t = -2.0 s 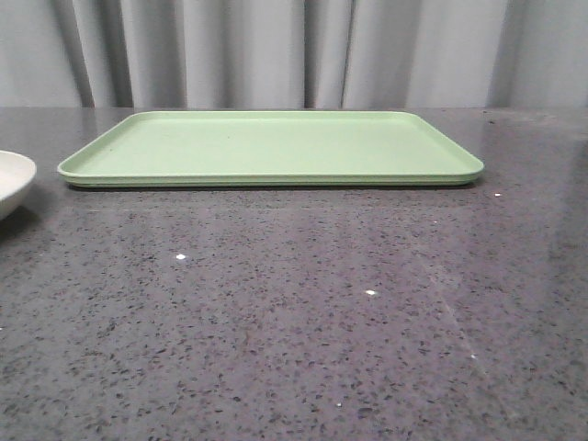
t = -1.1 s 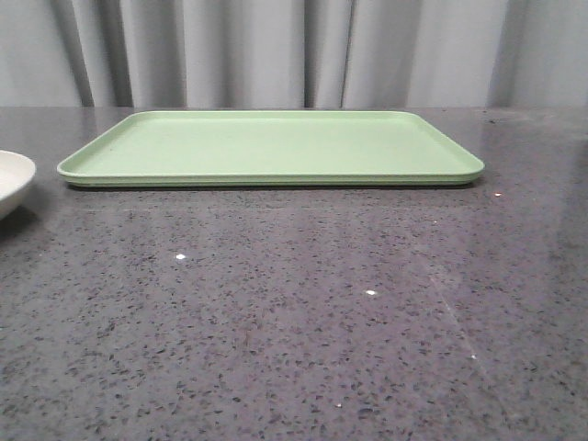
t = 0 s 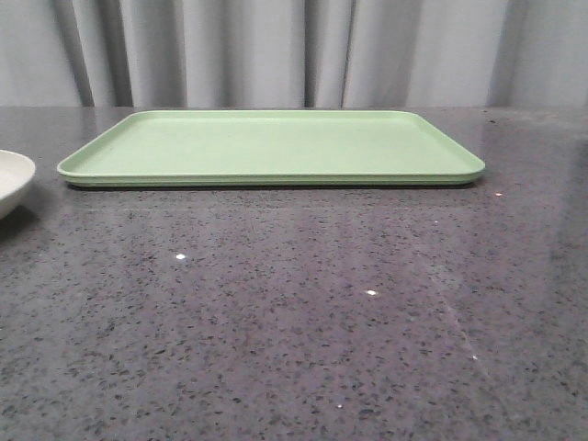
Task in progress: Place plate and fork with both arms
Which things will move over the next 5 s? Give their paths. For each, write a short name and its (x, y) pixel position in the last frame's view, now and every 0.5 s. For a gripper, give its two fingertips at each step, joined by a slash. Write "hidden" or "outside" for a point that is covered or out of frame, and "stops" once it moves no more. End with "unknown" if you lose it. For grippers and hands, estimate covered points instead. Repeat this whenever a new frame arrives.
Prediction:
pale pink plate: (14, 182) (14, 182) (14, 182) (14, 182) (14, 182) (12, 182) (11, 181) (19, 184) (38, 169) (73, 83) (175, 67)
yellow fork: hidden hidden hidden hidden hidden hidden hidden (6, 175) (22, 153) (60, 83) (181, 68)
light blue spoon: hidden hidden hidden hidden hidden hidden hidden hidden (6, 133) (40, 68) (158, 59)
robot's left gripper: outside outside outside outside outside outside outside outside outside outside (75, 50)/(78, 48)

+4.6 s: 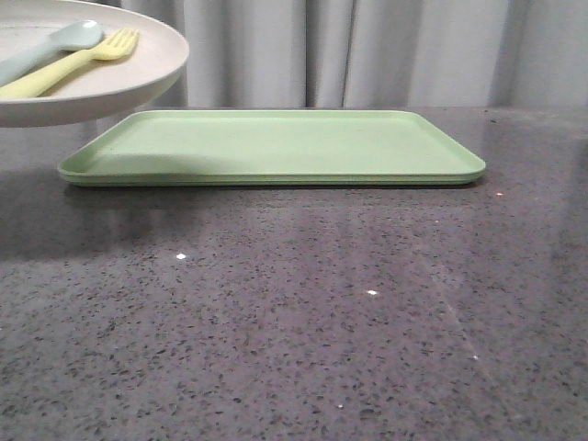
pale pink plate: (81, 62) (199, 68) (276, 85) (279, 112) (275, 124) (275, 130) (276, 135) stops
yellow fork: (68, 66) (209, 68) (299, 84) (299, 113) (296, 126) (296, 131) (297, 135) stops
light blue spoon: (49, 51) (185, 61) (271, 82) (273, 110) (270, 122) (271, 127) (271, 132) stops
robot's left gripper: outside (109, 58)/(112, 56) (187, 80)/(189, 79) (187, 105)/(189, 103) (188, 119)/(190, 117) (177, 131)/(201, 118) (155, 101)/(187, 86) (48, 53)/(88, 36) outside/(1, 34) outside outside
robot's right gripper: outside outside outside outside outside outside outside outside outside (336, 22)/(388, 26) (302, 82)/(351, 85)

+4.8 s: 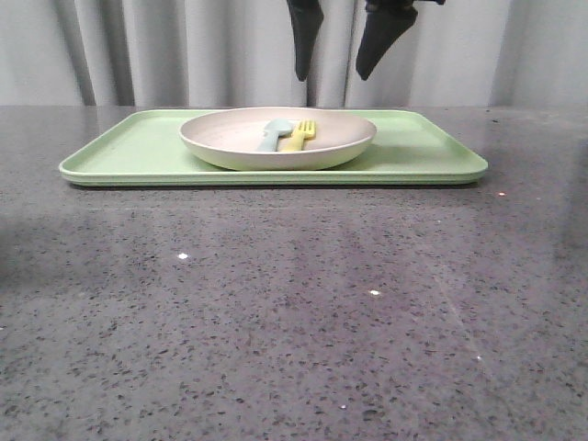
yellow fork: (298, 138) (298, 138) (298, 138) (301, 138) (308, 137) (313, 124) (392, 48) (424, 55) (416, 98) (396, 138) (389, 152)
robot's right gripper: (309, 66)/(359, 69) (298, 109)/(346, 111) (286, 124)/(333, 128) (286, 138)/(332, 142) (304, 140)/(315, 140) (305, 134)/(313, 135) (387, 41)/(395, 41) (431, 43)/(439, 44) (408, 107)/(415, 108) (393, 118)/(414, 120) (393, 113)/(415, 116)

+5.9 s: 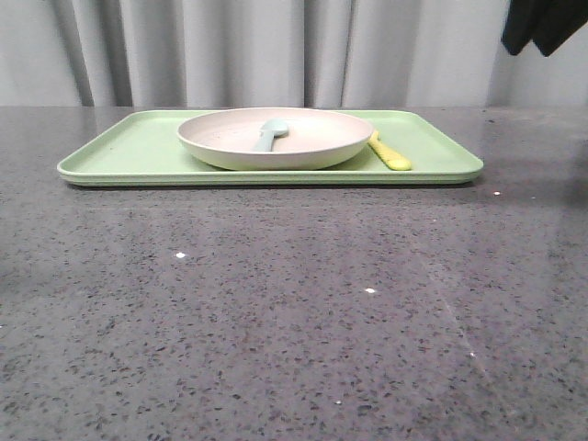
robot's right gripper: (516, 42)/(542, 45) outside outside outside outside outside outside outside outside outside outside

